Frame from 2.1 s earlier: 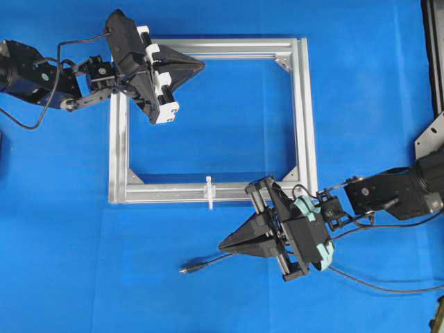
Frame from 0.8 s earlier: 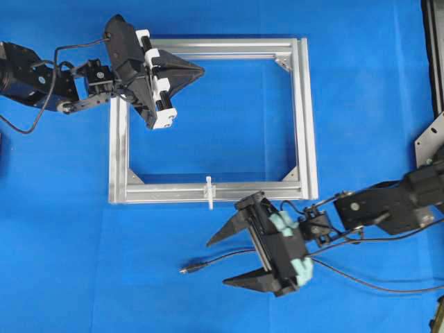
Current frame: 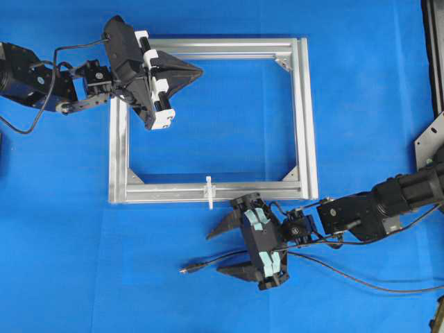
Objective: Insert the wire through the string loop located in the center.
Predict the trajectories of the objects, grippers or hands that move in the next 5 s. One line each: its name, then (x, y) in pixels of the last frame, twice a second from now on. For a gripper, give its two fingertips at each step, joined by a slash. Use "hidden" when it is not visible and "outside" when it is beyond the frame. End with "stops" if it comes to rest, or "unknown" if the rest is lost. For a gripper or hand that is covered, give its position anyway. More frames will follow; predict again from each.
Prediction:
black wire with USB plug: (314, 262) (314, 259) (314, 258) (313, 258) (312, 257) (312, 257) (312, 257) (319, 247) (325, 238) (332, 229) (336, 213)
robot's right gripper: (217, 272)/(209, 242) (214, 260)/(214, 259) (214, 260)/(214, 259) (215, 263)/(215, 262) (215, 264)/(215, 263) (215, 264)/(214, 263) (215, 264)/(214, 263) (225, 260)/(225, 259) (253, 249)/(252, 248) (249, 229)/(248, 228) (250, 198)/(250, 197)

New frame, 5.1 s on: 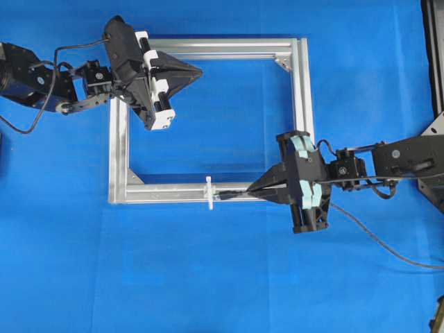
black wire with USB plug: (337, 209) (337, 208) (337, 207) (337, 207) (337, 207) (329, 211) (321, 215) (320, 215) stops
robot's left gripper: (198, 76)/(199, 79) (198, 76)/(199, 79) (198, 76)/(198, 79) (198, 76)/(199, 79) (198, 76)/(199, 79) (198, 76)/(199, 79) (198, 76)/(199, 79) (198, 77)/(198, 79) (200, 87)/(201, 90) (198, 148)/(198, 151) (185, 201)/(185, 204)
robot's right gripper: (250, 194)/(250, 193) (250, 193)/(250, 192) (249, 193)/(249, 192) (250, 193)/(249, 192) (249, 193)/(249, 192) (244, 194)/(244, 193) (219, 198)/(219, 197) stops

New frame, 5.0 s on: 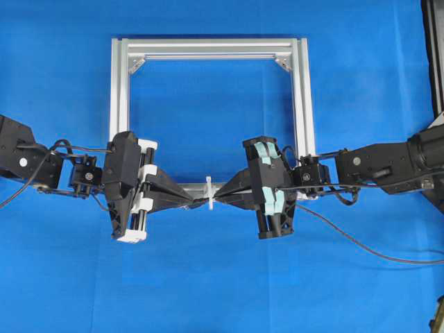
robot's left gripper: (185, 201)/(185, 204) (186, 203)/(185, 206) (189, 182)/(182, 229) (191, 183)/(184, 230) (192, 183)/(185, 229) (191, 184)/(185, 229) (190, 184)/(184, 229) (190, 184)/(184, 229) (190, 198)/(189, 207) stops
robot's right gripper: (217, 199)/(217, 198) (217, 198)/(216, 197) (216, 198)/(216, 197) (216, 198)/(216, 197) (216, 198)/(216, 197) (216, 198)/(216, 197) (216, 198)/(216, 197) (216, 198)/(216, 197) (216, 198)/(216, 197) (217, 198)/(217, 197) (219, 212)/(217, 184)

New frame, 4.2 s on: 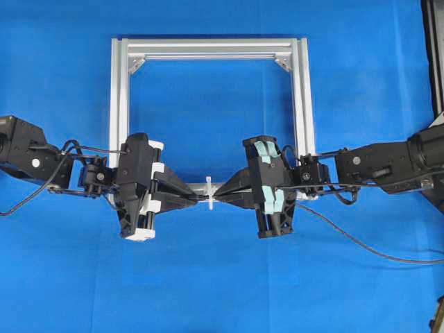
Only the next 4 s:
black wire with USB plug: (317, 214) (314, 215) (311, 216) (291, 224) (264, 231) (253, 232) (260, 231) stops
robot's left gripper: (190, 198)/(189, 205) (190, 198)/(190, 205) (190, 198)/(189, 205) (158, 192)/(157, 198) (97, 186)/(96, 193) (76, 181)/(74, 187) (78, 174)/(73, 196) (80, 165)/(71, 205) (93, 165)/(82, 207)
robot's right gripper: (216, 198)/(216, 197) (218, 199)/(218, 197) (221, 222)/(218, 175) (222, 223)/(219, 178) (223, 224)/(219, 179) (222, 225)/(218, 179) (222, 225)/(218, 179) (222, 225)/(218, 179) (221, 210)/(217, 161)

